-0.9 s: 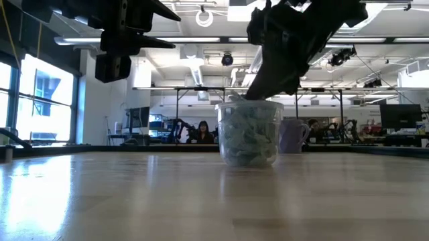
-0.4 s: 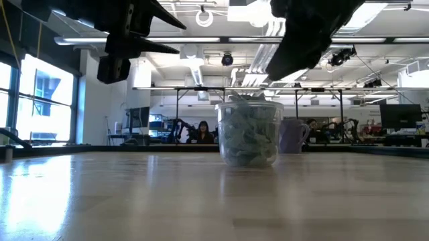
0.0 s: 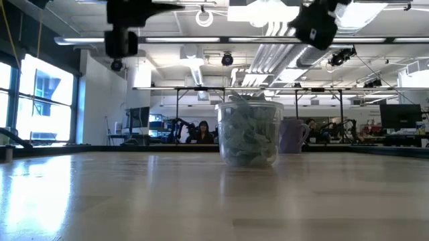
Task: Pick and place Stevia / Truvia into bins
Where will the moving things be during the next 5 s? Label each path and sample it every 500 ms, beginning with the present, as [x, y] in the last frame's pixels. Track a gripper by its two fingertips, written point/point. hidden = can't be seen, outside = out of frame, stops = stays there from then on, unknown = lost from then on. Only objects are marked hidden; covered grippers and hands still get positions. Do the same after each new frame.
robot's left gripper: [182, 12]/outside outside outside [118, 17]/outside [121, 33]/[116, 14] [121, 49]/[114, 31] [111, 51]/[104, 33] [114, 65]/[111, 48] stops
robot's right gripper: [295, 0]/[290, 31] outside outside/[331, 16] [350, 13]/[343, 35] [353, 20]/[340, 42] [344, 19]/[333, 39] [346, 20]/[334, 39] [342, 39]/[333, 53] [342, 64]/[335, 74] [344, 70]/[336, 80] [344, 70]/[336, 80]

